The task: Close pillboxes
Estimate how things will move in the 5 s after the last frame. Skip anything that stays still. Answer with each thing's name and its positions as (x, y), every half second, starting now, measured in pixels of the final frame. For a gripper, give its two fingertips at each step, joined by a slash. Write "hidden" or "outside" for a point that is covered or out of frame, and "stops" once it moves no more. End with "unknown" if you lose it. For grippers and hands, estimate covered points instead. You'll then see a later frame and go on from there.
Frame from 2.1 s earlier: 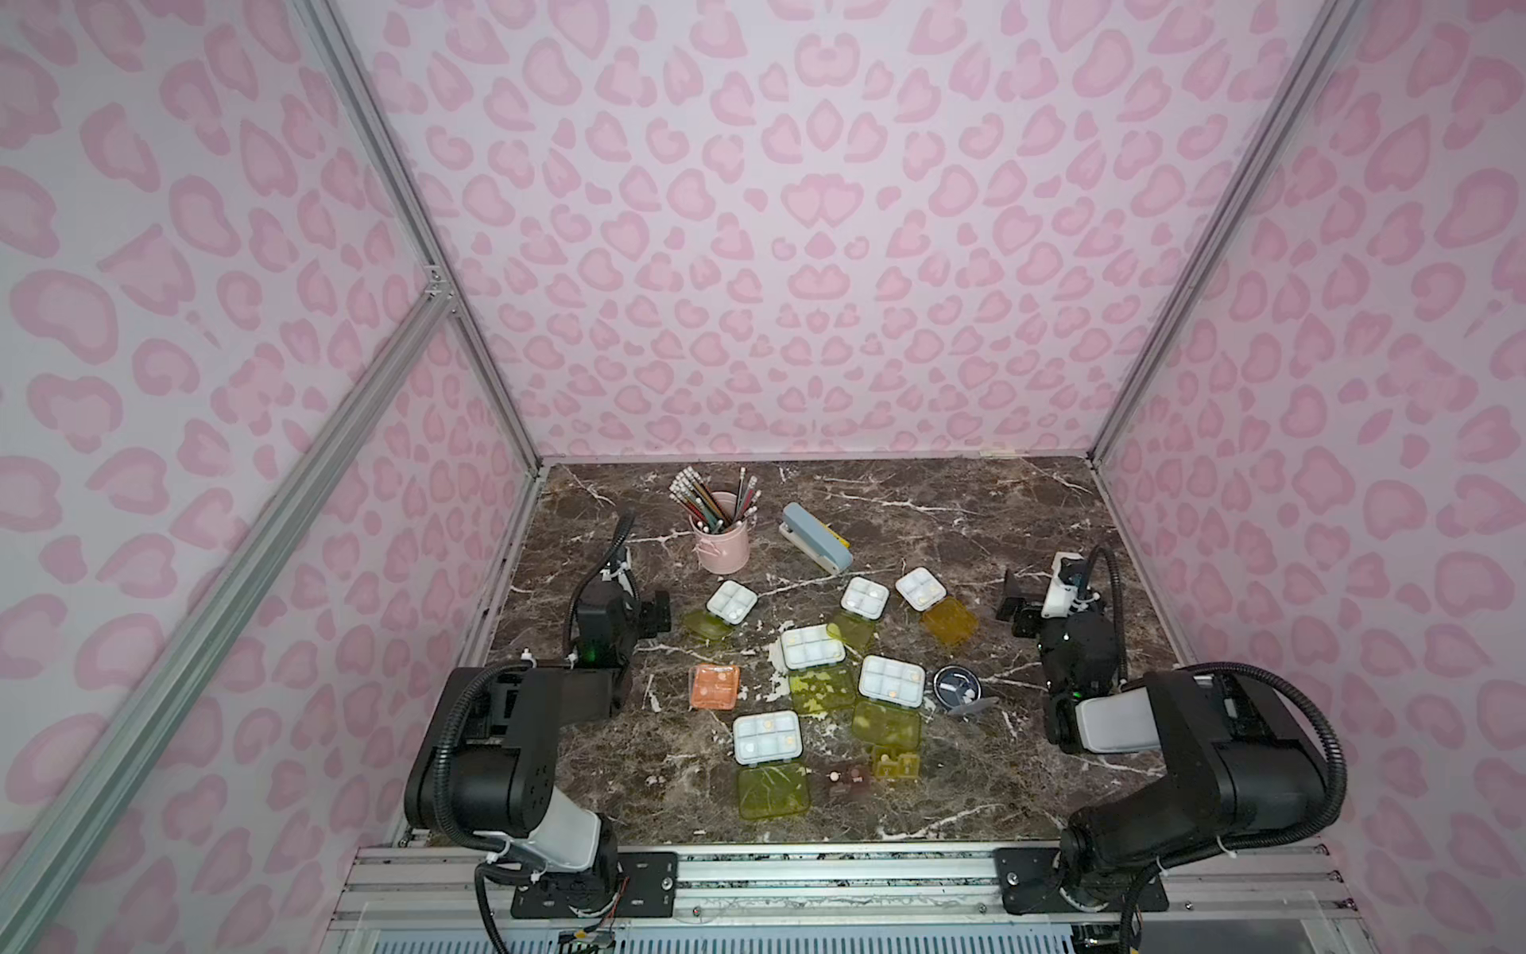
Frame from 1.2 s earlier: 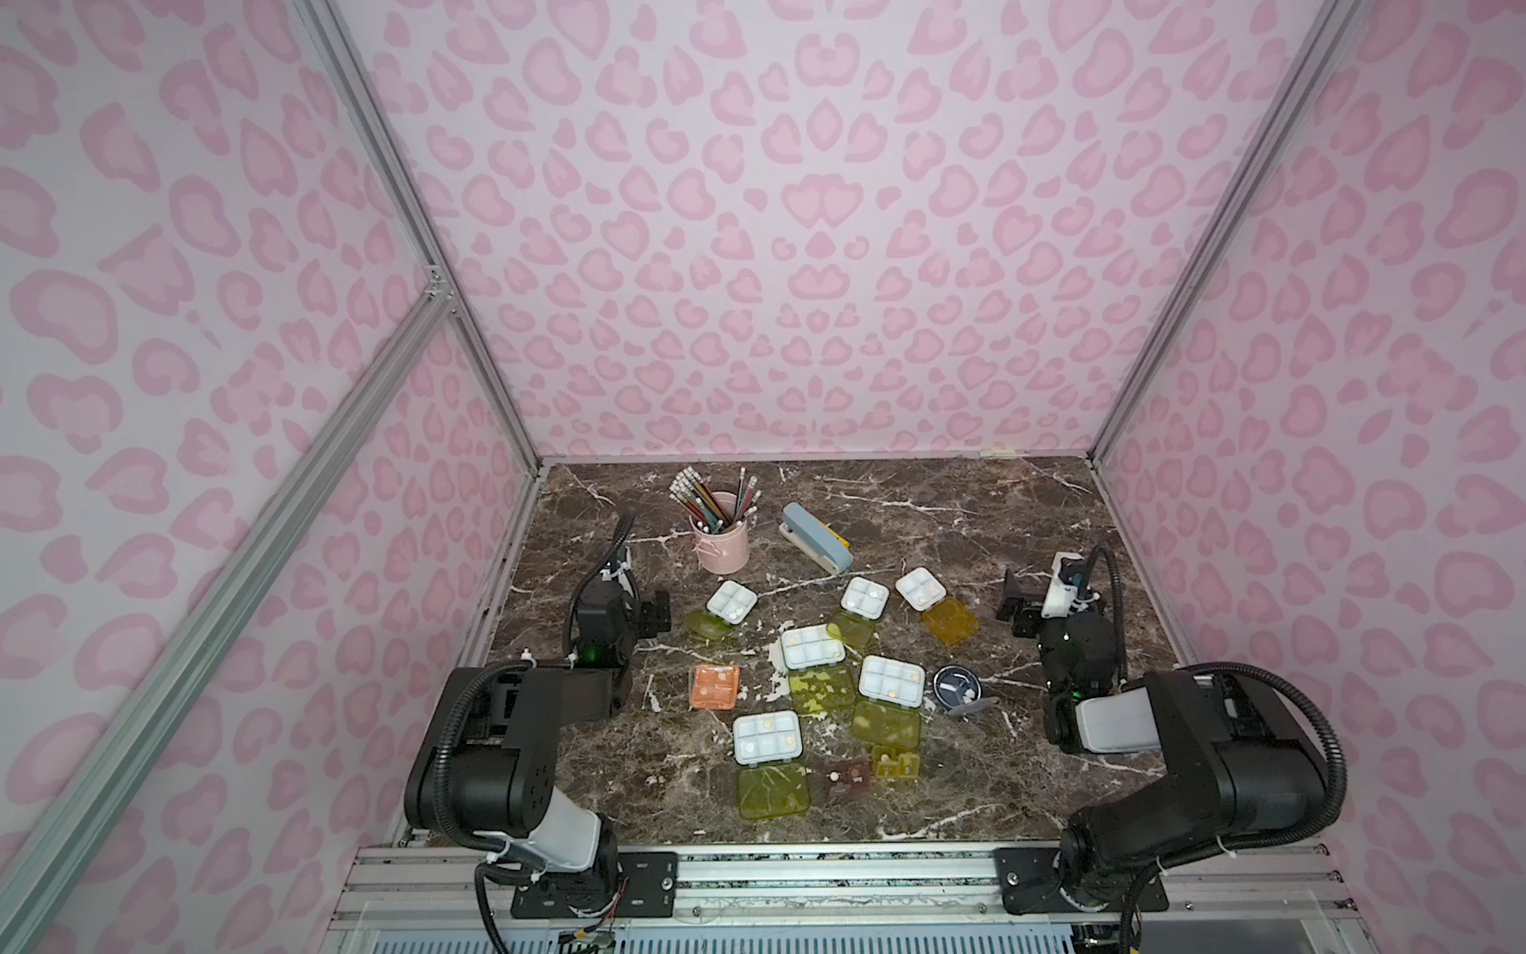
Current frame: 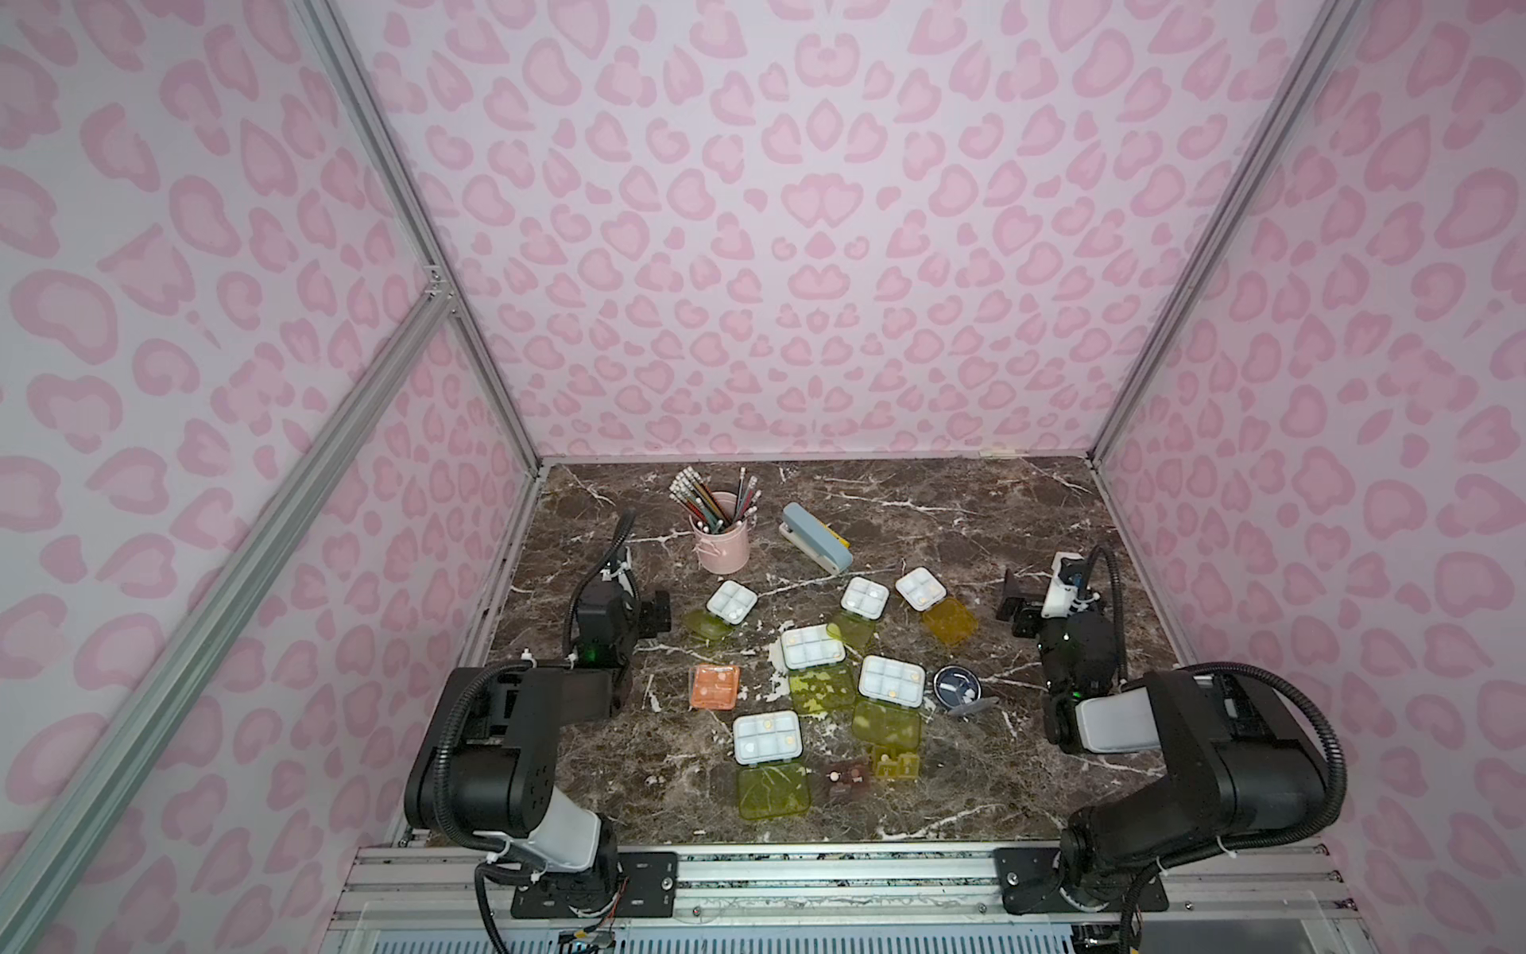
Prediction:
robot's left gripper: (603, 589)/(660, 587) (603, 589)/(659, 587) (591, 540)/(650, 537) (579, 539)/(640, 523) (598, 558)/(659, 544) (642, 599)/(695, 595) (677, 636)/(721, 636) (693, 667)/(735, 665) (721, 688)/(765, 691) (751, 689)/(800, 698) (785, 675)/(833, 684)
robot's right gripper: (1011, 572)/(1073, 578) (1011, 572)/(1072, 578) (1034, 539)/(1097, 552) (1056, 498)/(1110, 521) (1027, 498)/(1074, 514) (974, 553)/(1019, 560) (971, 611)/(1014, 615) (964, 637)/(1002, 647) (939, 657)/(978, 664) (911, 693)/(948, 693) (882, 704)/(921, 701)

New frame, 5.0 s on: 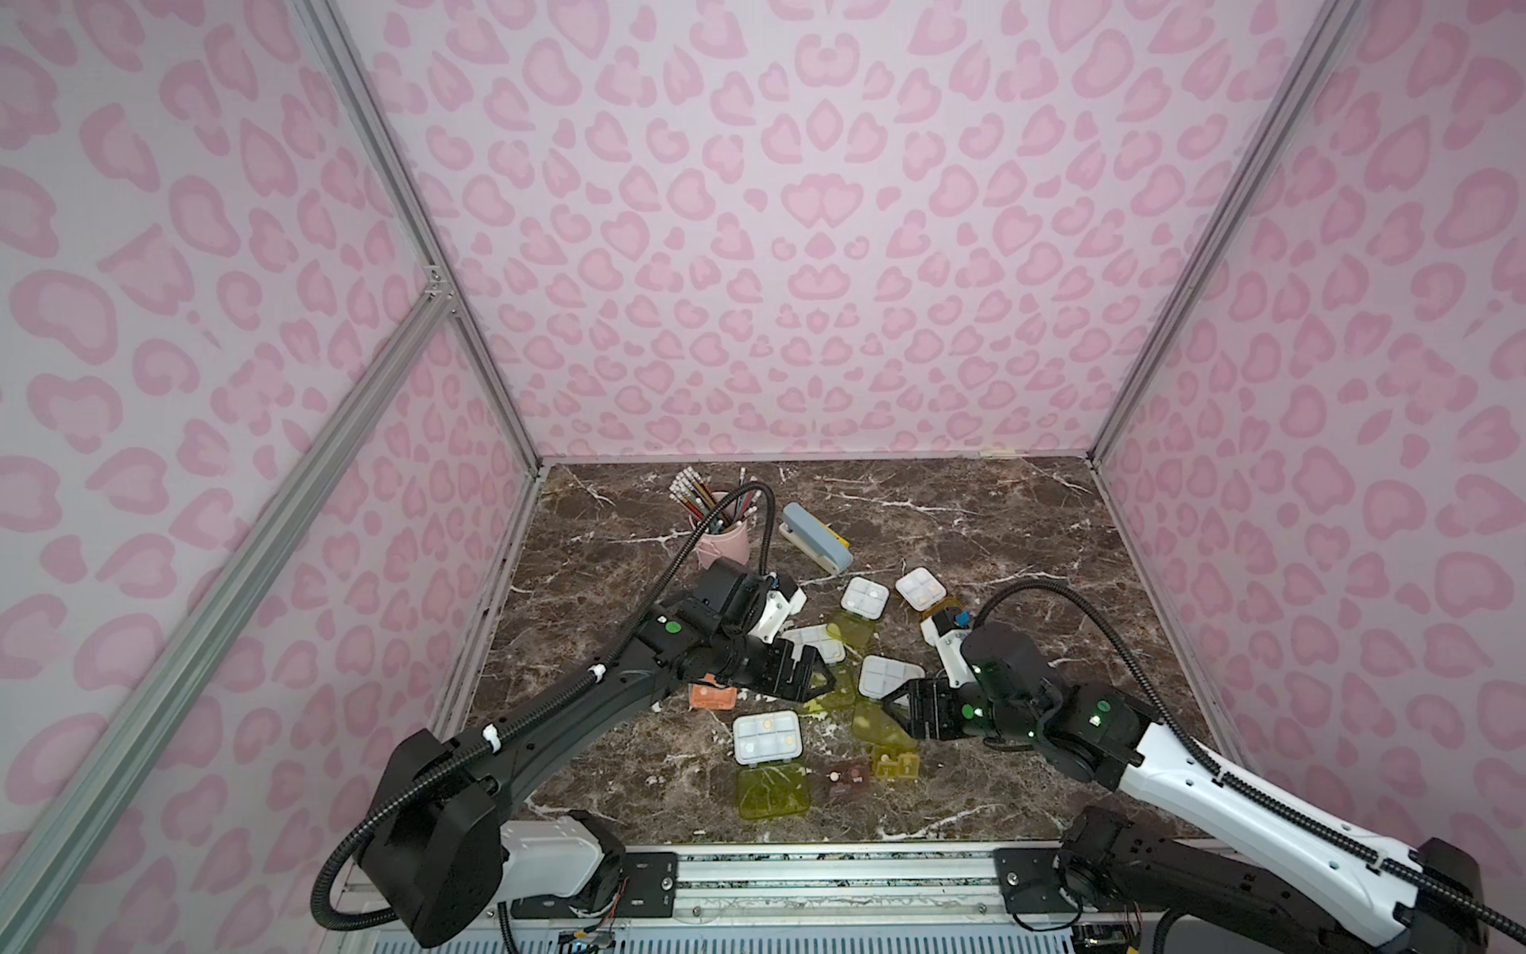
robot's left gripper: (785, 675)/(833, 684) (813, 627)/(861, 640) (819, 648)/(864, 665) (830, 663)/(867, 679) (842, 673)/(875, 687) (847, 683)/(876, 694) (850, 689)/(878, 700) stops
robot's right gripper: (882, 704)/(921, 701) (874, 695)/(913, 692) (882, 701)/(919, 700) (892, 733)/(925, 734) (903, 758)/(935, 759) (908, 770)/(935, 771) (911, 773)/(935, 773) (909, 764)/(933, 765) stops

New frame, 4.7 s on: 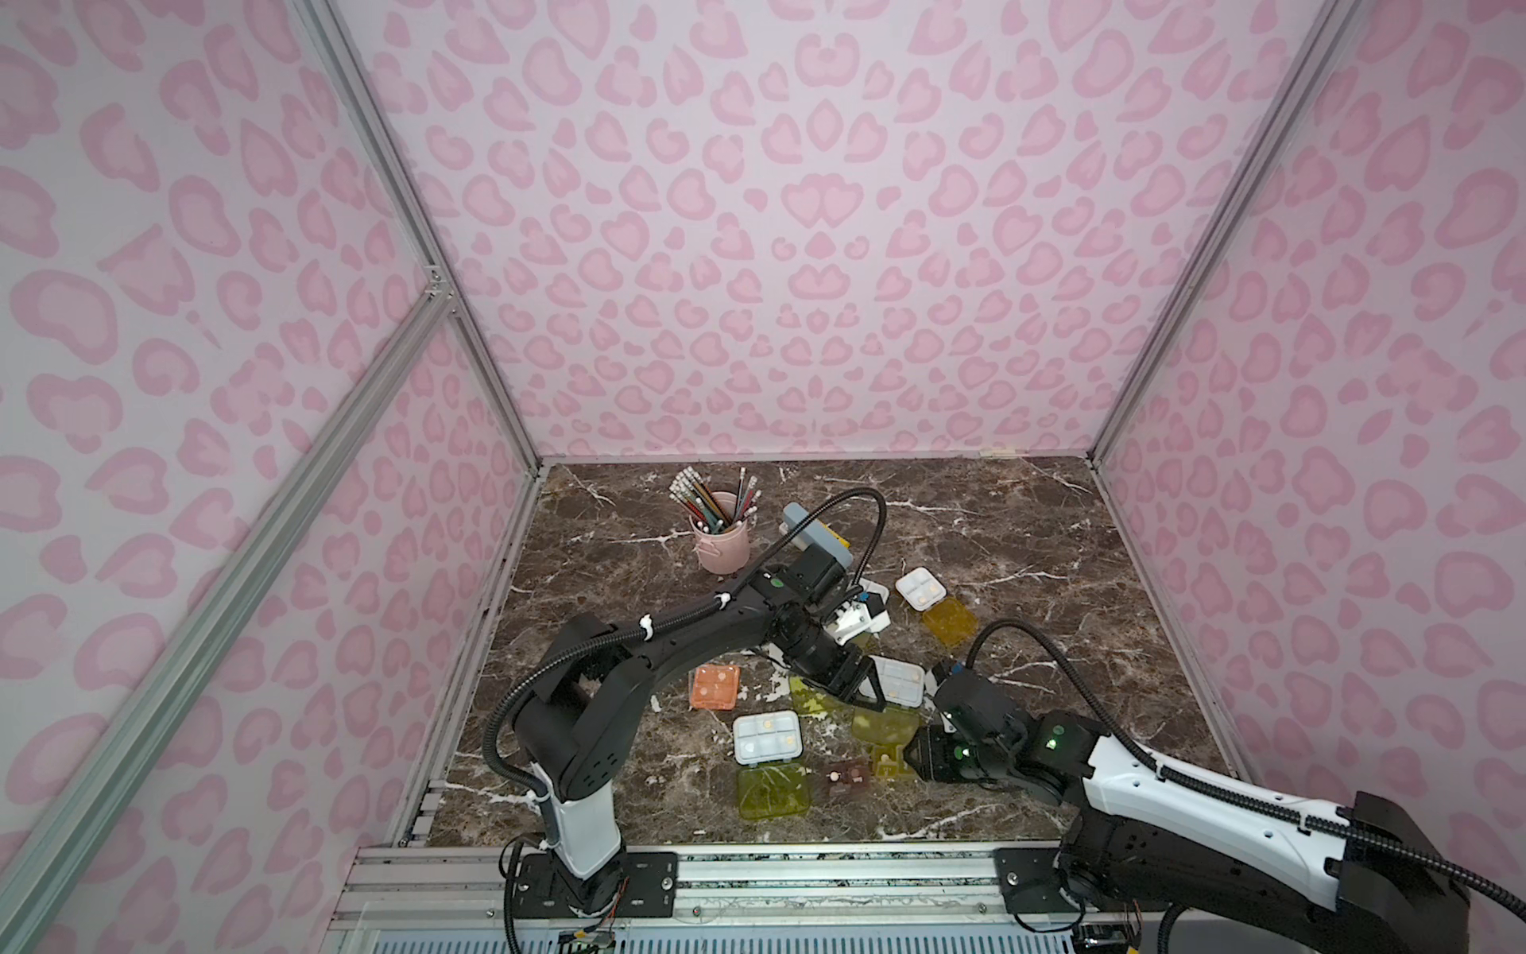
robot's right gripper: (905, 756)/(928, 756) (903, 761)/(925, 761) (903, 760)/(923, 761) (903, 756)/(925, 757) (898, 747)/(929, 748) (886, 741)/(927, 742) (887, 732)/(929, 734) (886, 732)/(929, 737) (872, 720)/(913, 726) (866, 709)/(907, 714) (873, 731)/(912, 739)

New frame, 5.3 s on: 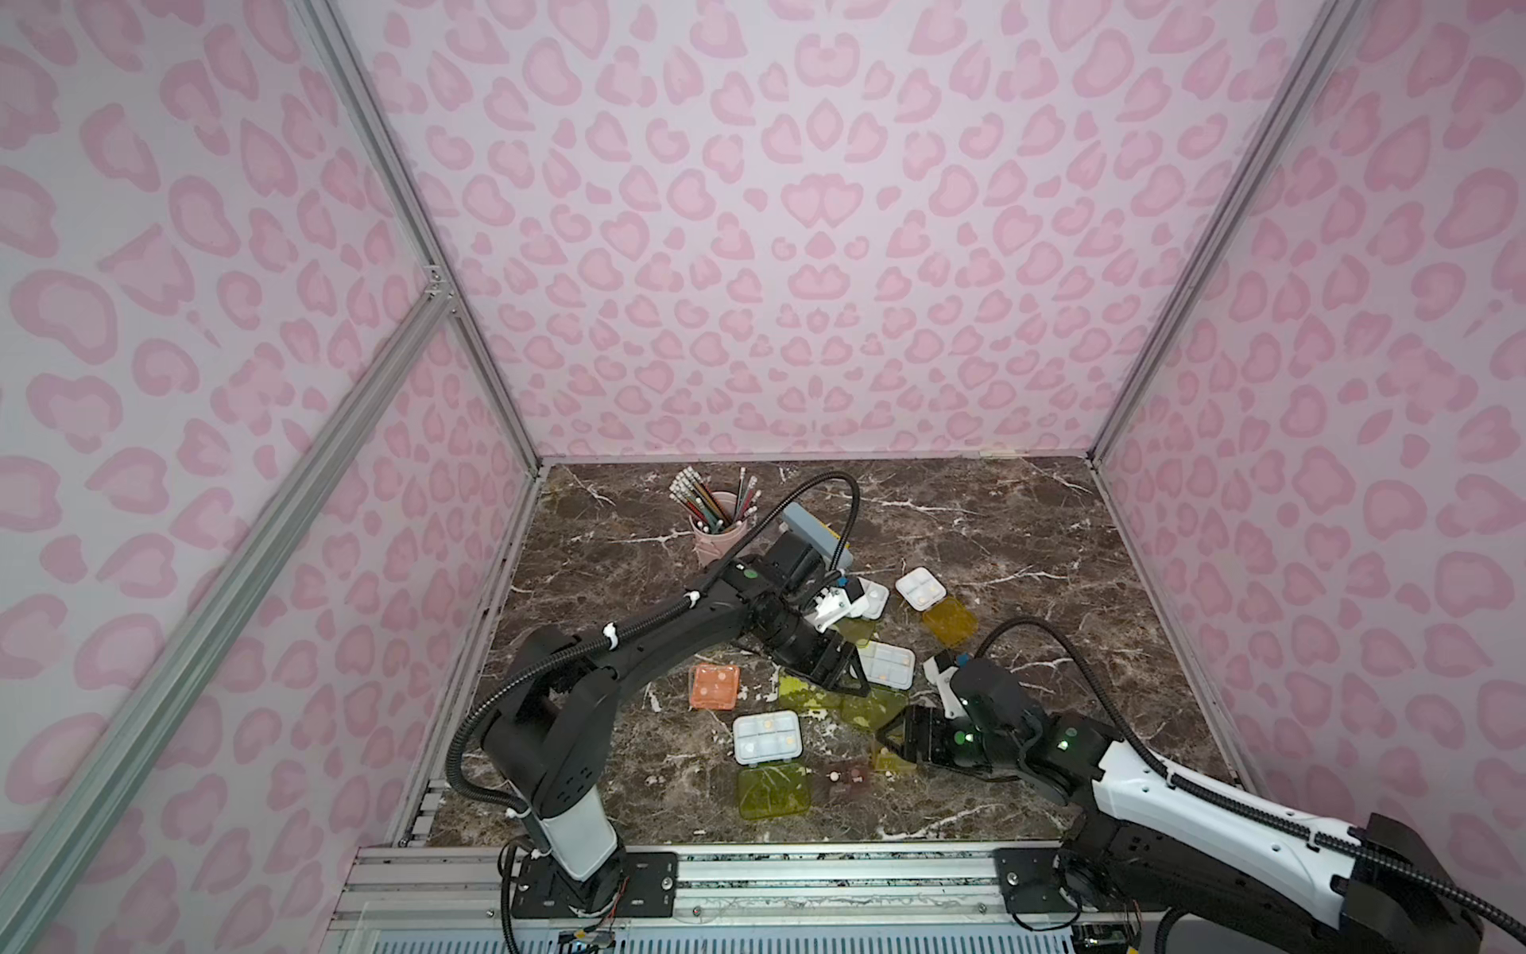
robot's right gripper: (879, 735)/(917, 746) (903, 745)/(932, 752) (910, 747)/(934, 753) (907, 748)/(930, 754) (906, 748)/(928, 753) (899, 751)/(919, 756) (903, 753)/(920, 757) (904, 752)/(916, 754) (904, 751)/(917, 754) (910, 743)/(926, 746) (908, 733)/(921, 736)

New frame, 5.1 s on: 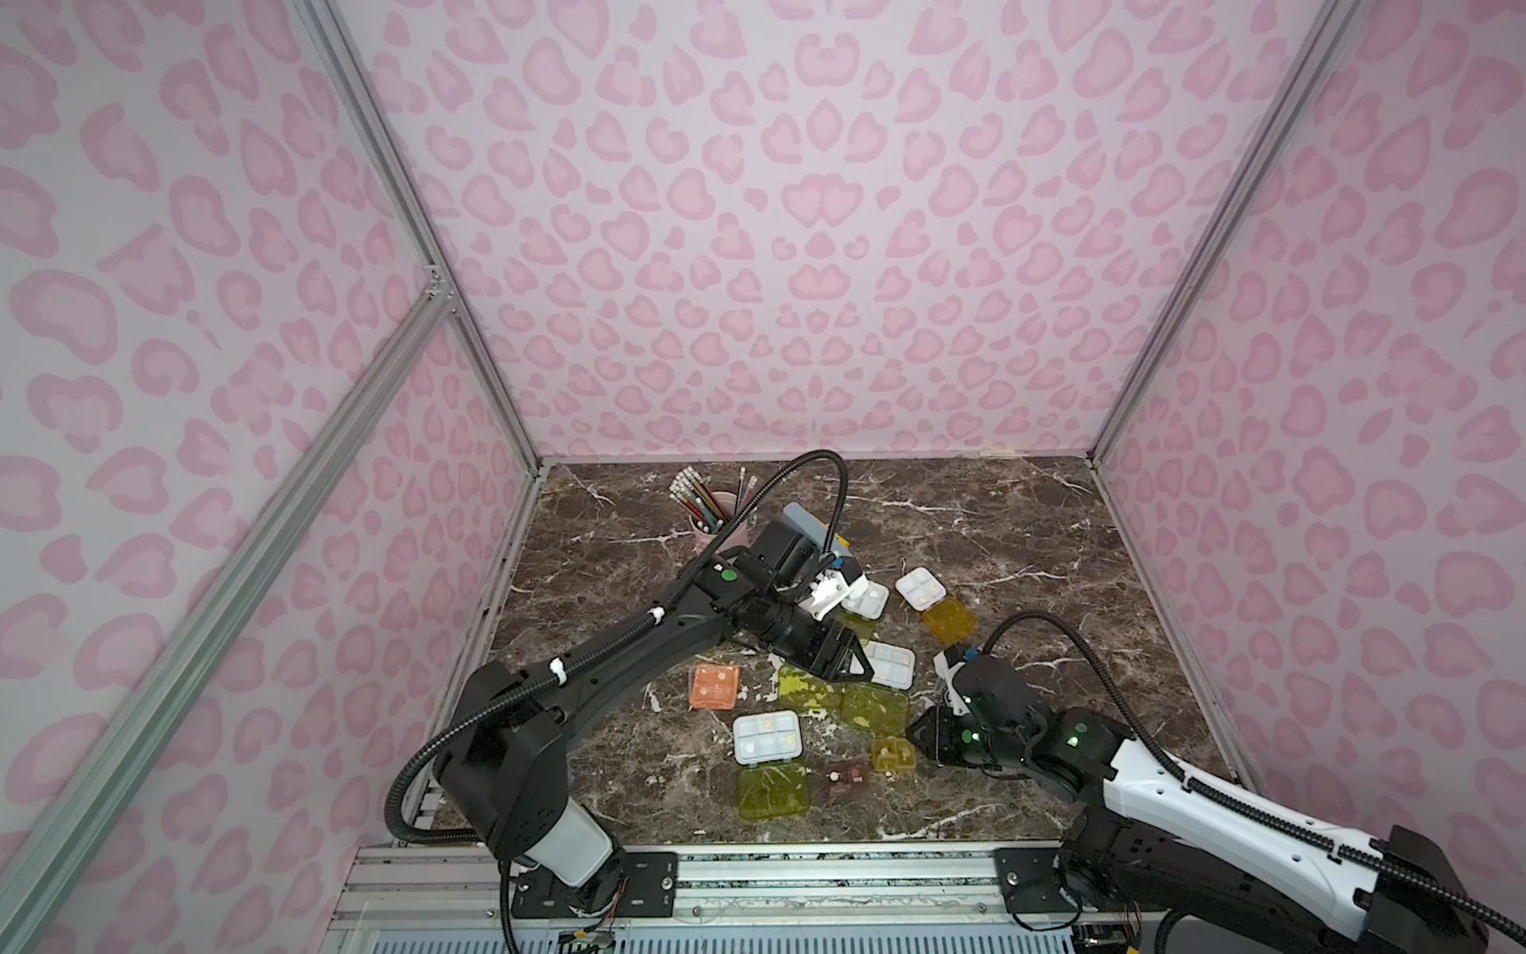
robot's left gripper: (845, 665)/(871, 677) (859, 727)/(880, 742) (890, 766)/(897, 771) (897, 773)/(900, 776) (901, 774)/(902, 775) (895, 774)/(896, 775) (886, 760)/(887, 761) stops

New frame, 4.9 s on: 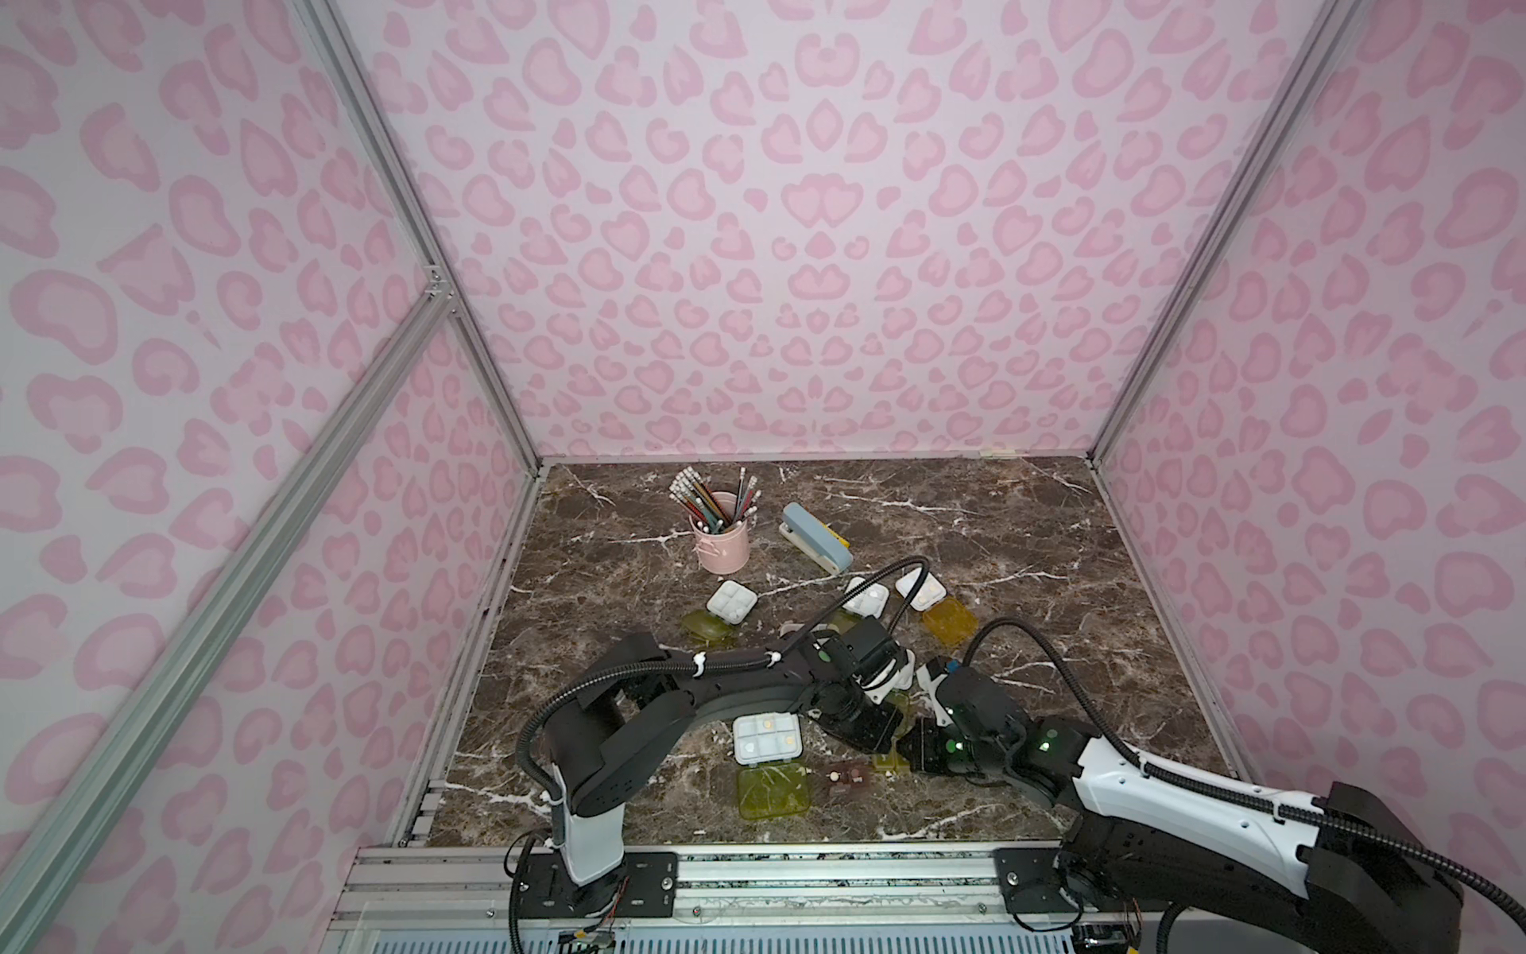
robot's left gripper: (887, 749)/(888, 749) (881, 738)/(882, 739) (866, 720)/(867, 720) (829, 727)/(837, 731) (800, 742)/(823, 751) (806, 736)/(838, 748) (850, 692)/(882, 701) (909, 659)/(940, 664) (919, 661)/(945, 664) (919, 666)/(941, 668) (926, 674)/(946, 676)
robot's right gripper: (898, 747)/(901, 748) (900, 748)/(903, 749) (895, 734)/(898, 735) (880, 728)/(883, 728) (870, 742)/(886, 741) (887, 733)/(915, 736) (936, 681)/(977, 695) (959, 684)/(1003, 704) (955, 688)/(998, 719) stops

